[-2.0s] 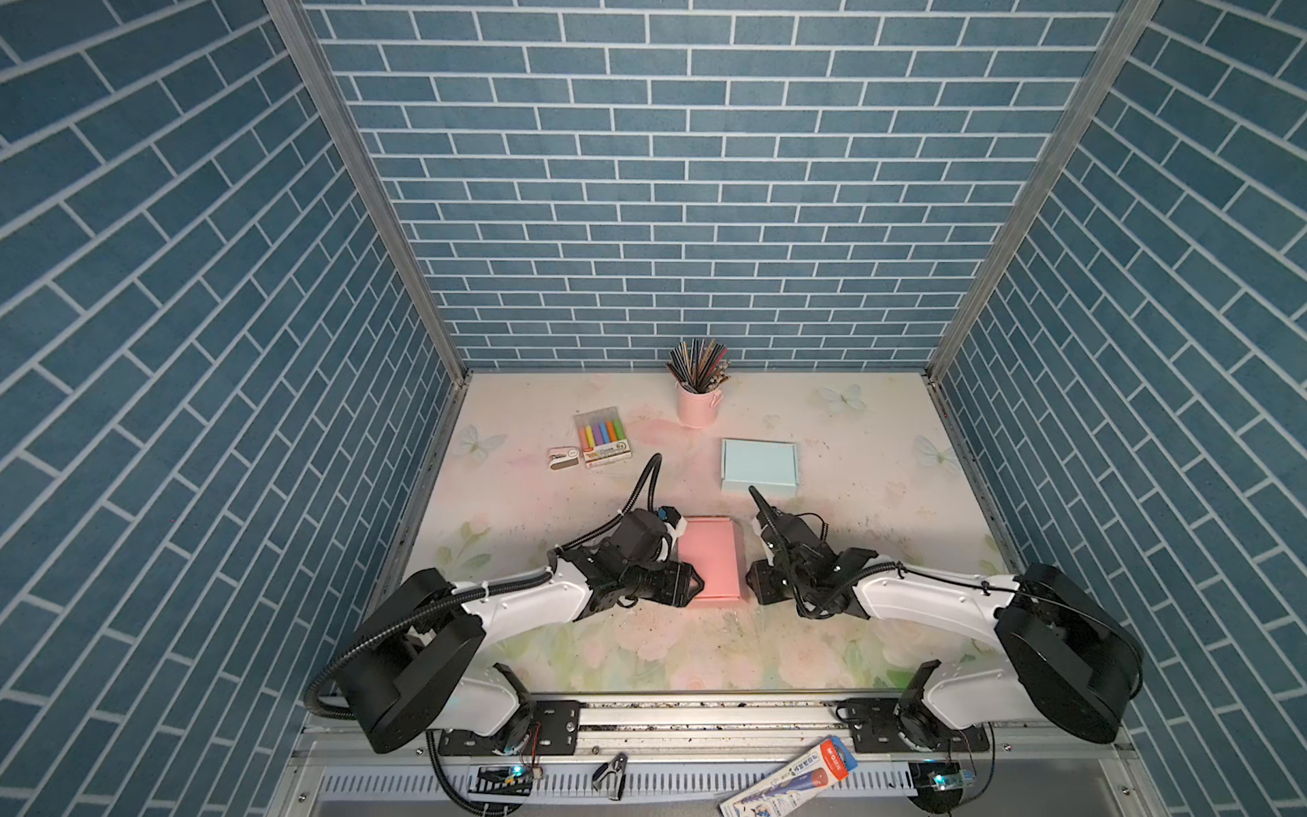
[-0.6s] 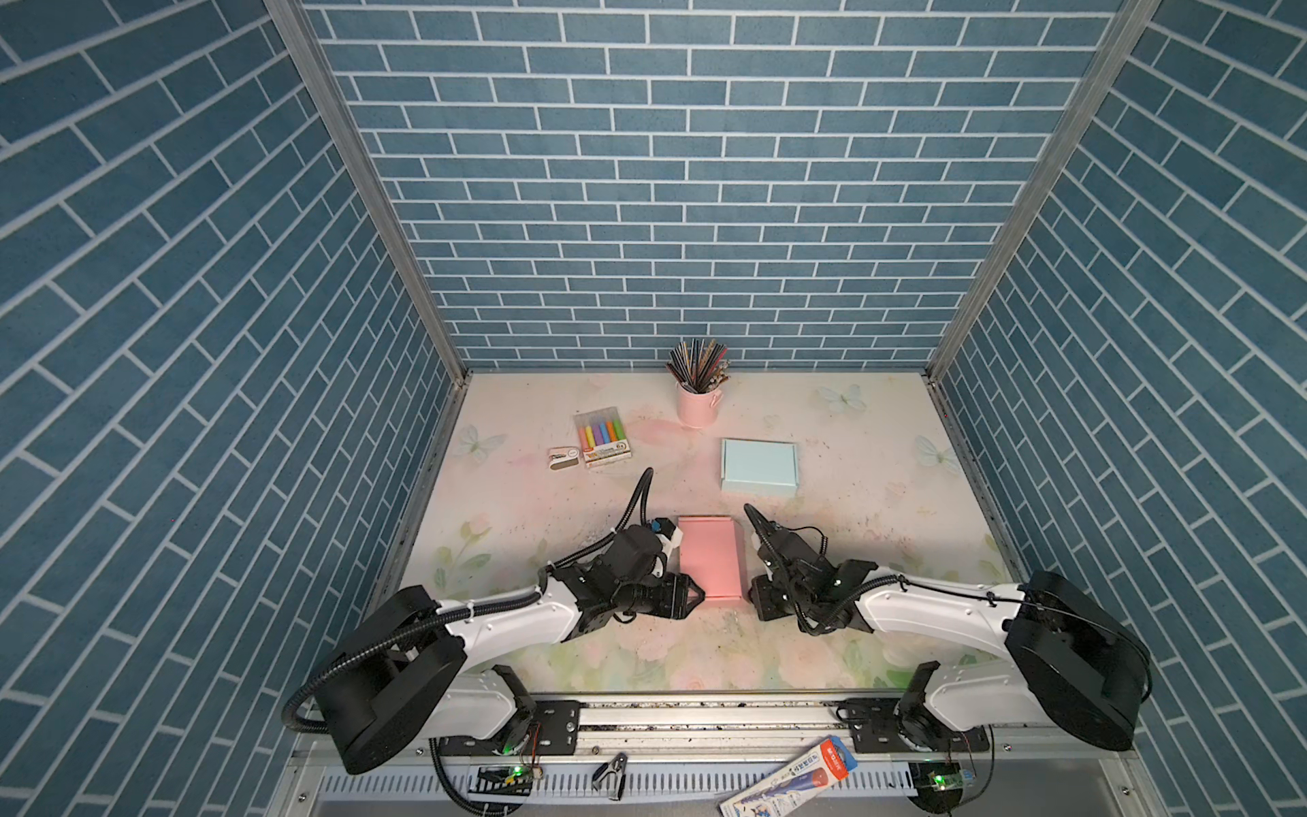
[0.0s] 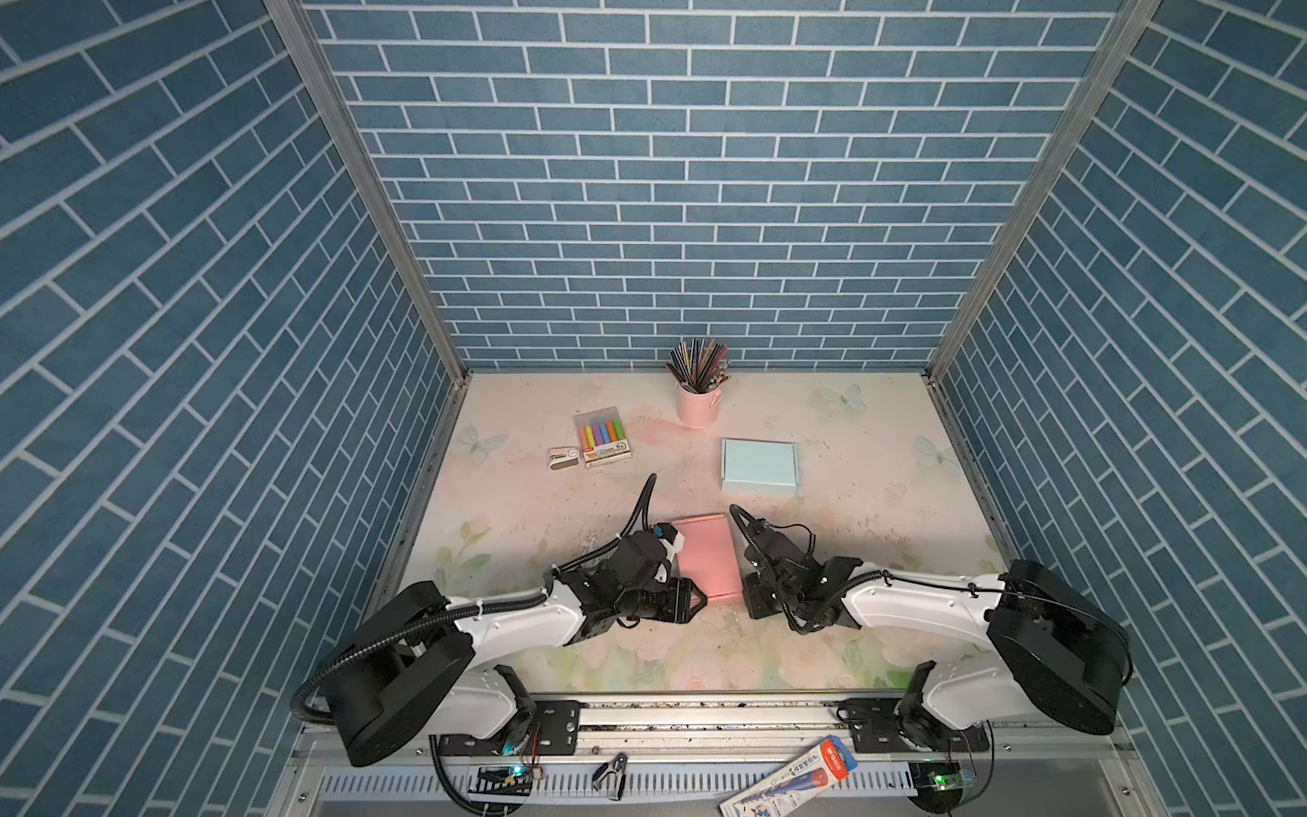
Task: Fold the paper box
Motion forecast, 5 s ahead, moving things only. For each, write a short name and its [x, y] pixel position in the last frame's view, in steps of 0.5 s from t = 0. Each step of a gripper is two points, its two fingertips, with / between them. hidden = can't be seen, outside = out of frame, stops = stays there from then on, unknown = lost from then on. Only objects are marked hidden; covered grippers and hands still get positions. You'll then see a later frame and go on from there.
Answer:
robot's left gripper: [685, 600]/[707, 602] [679, 603]/[701, 605] [660, 580]/[686, 581] [668, 550]/[691, 549] [675, 547]/[697, 547] [676, 548]/[697, 546] [674, 547]/[695, 545] [665, 554]/[689, 553] [668, 583]/[692, 584] [676, 593]/[700, 593] [679, 596]/[704, 596]
robot's right gripper: [742, 594]/[752, 591] [739, 600]/[749, 597] [761, 577]/[770, 576] [748, 549]/[755, 548] [734, 540]/[740, 539] [726, 538]/[731, 537] [726, 547]/[731, 546] [749, 575]/[754, 574] [740, 602]/[745, 600] stops

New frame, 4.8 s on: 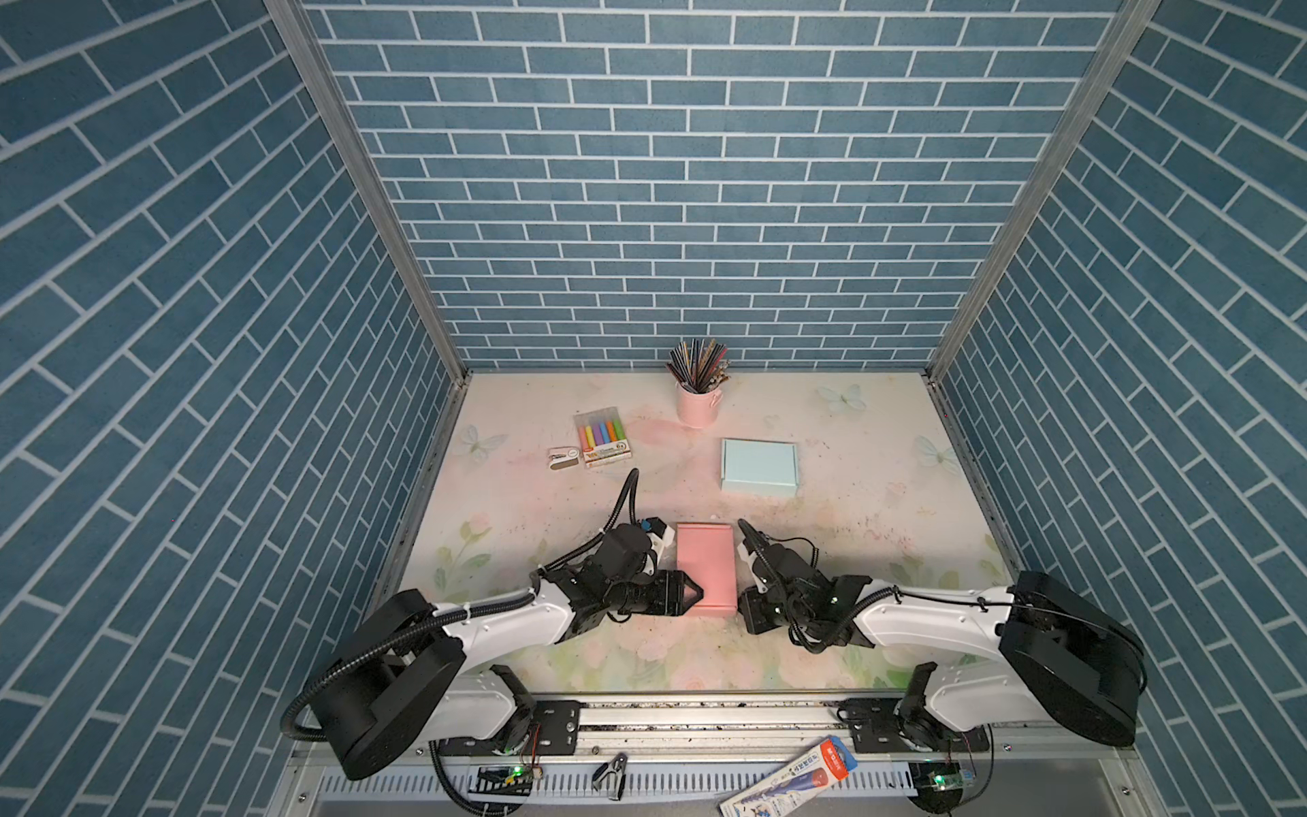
pink paper box: [707, 568] [707, 568] [701, 566] [693, 566] [691, 566] [690, 566] [689, 566] [688, 566] [688, 568] [683, 567] [677, 557]
robot's left gripper: [678, 595]/[703, 595] [680, 598]/[705, 597] [671, 590]/[697, 589] [642, 568]/[672, 566] [631, 571]/[664, 569] [646, 604]/[680, 604] [660, 604]/[693, 603] [661, 603]/[694, 600] [658, 601]/[691, 597] [646, 588]/[679, 582] [633, 567]/[666, 559]
robot's right gripper: [736, 607]/[740, 606] [736, 606]/[739, 605] [729, 607]/[734, 606] [703, 608]/[710, 604] [723, 555]/[745, 546] [714, 523]/[736, 517] [709, 531]/[730, 525] [710, 537]/[724, 532] [713, 547]/[725, 543] [713, 561]/[725, 557] [702, 559]/[715, 556]

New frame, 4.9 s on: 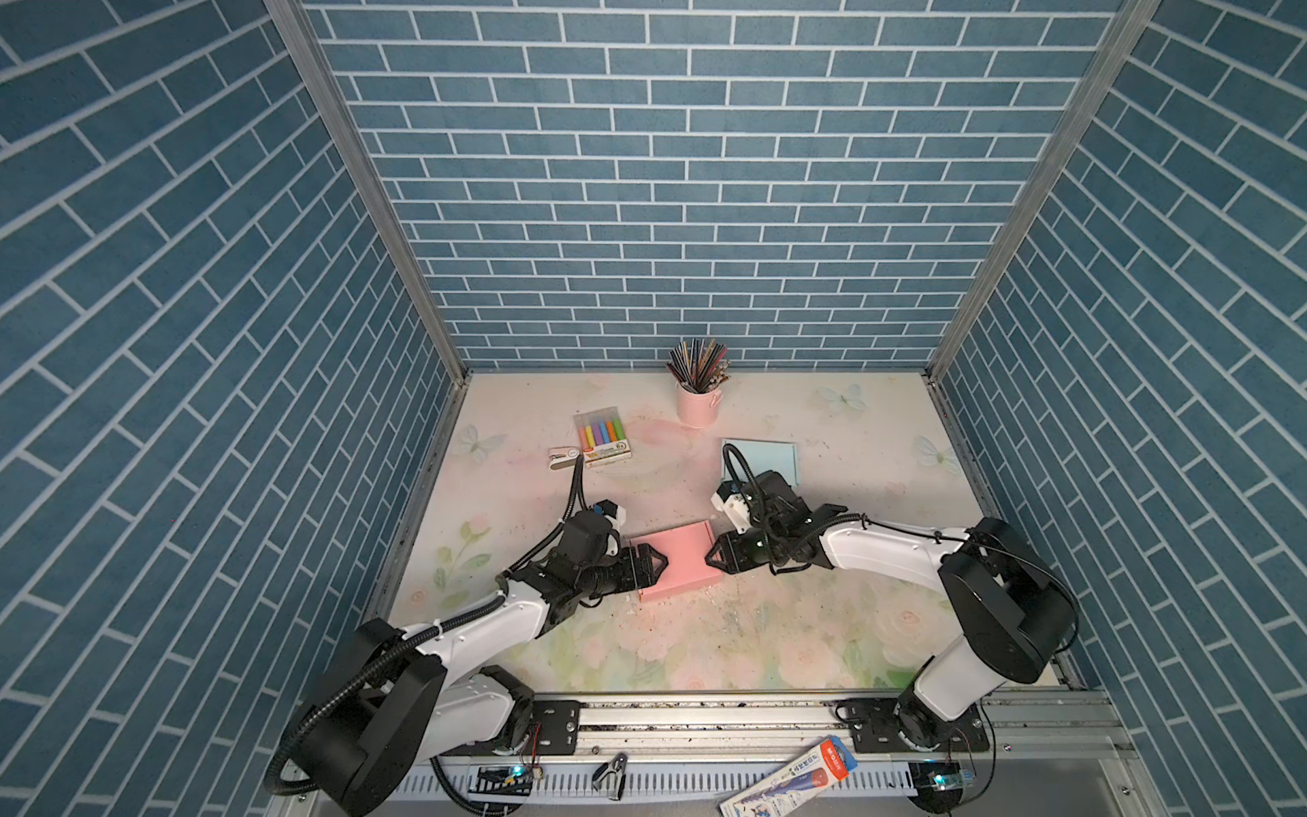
pink paper box: [678, 560] [666, 538] [661, 515] [662, 492] [665, 473] [662, 460] stops
robot's left gripper: [635, 570]/[667, 562] [624, 549]/[657, 540] [622, 527]/[653, 516] [623, 493]/[653, 483] [628, 460]/[656, 451] [627, 460]/[654, 450] [628, 458]/[655, 448] [628, 458]/[658, 448] [630, 459]/[660, 448] [626, 452]/[657, 441] [620, 452]/[653, 441]
robot's right gripper: [705, 562]/[717, 558] [689, 538]/[702, 535] [685, 517]/[698, 514] [684, 502]/[697, 500] [686, 484]/[698, 483] [683, 466]/[696, 466] [683, 466]/[697, 465] [683, 469]/[698, 468] [682, 465]/[703, 464] [687, 461]/[710, 459] [694, 456]/[717, 453]

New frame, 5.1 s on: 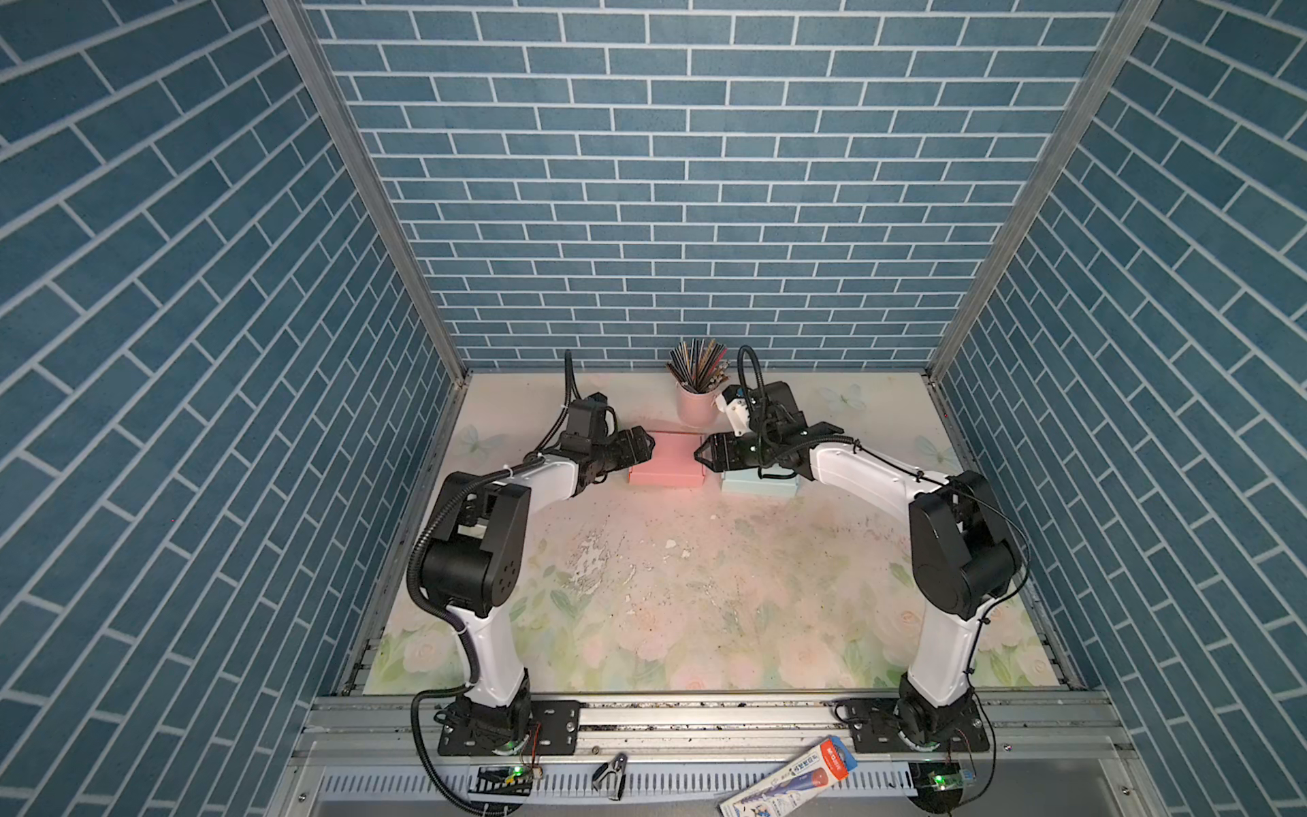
robot's left gripper: [620, 452]/[653, 441] [631, 443]/[664, 433] [637, 447]/[669, 437] [629, 440]/[663, 431] [583, 444]/[625, 438] [531, 481]/[577, 470] [500, 494]/[549, 480] [495, 506]/[546, 497] [487, 523]/[537, 511] stops
robot's right gripper: [695, 455]/[719, 452] [701, 460]/[725, 458] [708, 454]/[732, 451] [721, 461]/[746, 458] [761, 468]/[791, 464] [836, 474]/[887, 478] [872, 485]/[931, 494] [870, 501]/[928, 506] [870, 522]/[927, 528] stops

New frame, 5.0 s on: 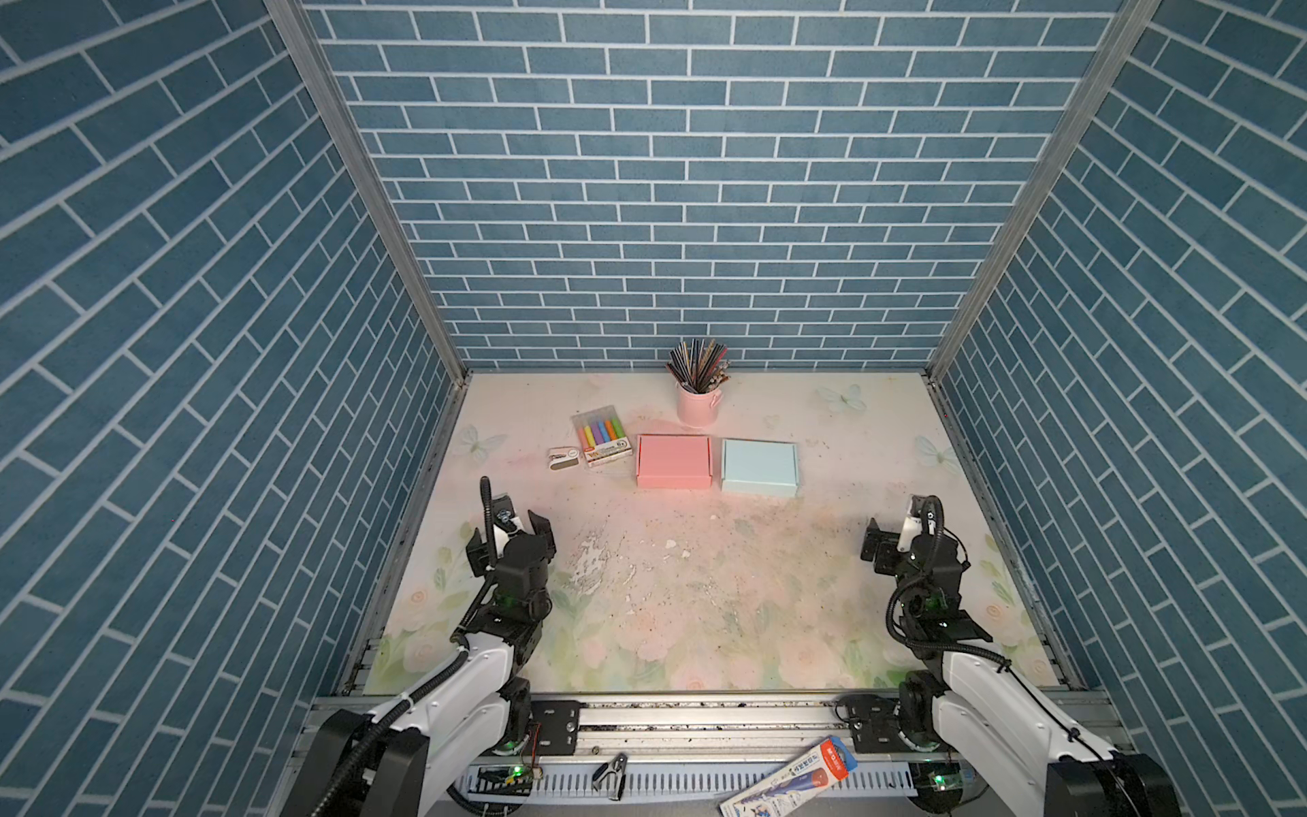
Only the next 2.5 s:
robot's left gripper: [480, 529]/[528, 514] [480, 516]/[528, 500] [484, 501]/[531, 487] [495, 489]/[541, 477] stops
robot's right gripper: [873, 521]/[928, 530] [883, 510]/[938, 521] [888, 501]/[941, 514] [892, 480]/[944, 493] [882, 473]/[933, 484] [879, 478]/[930, 487]

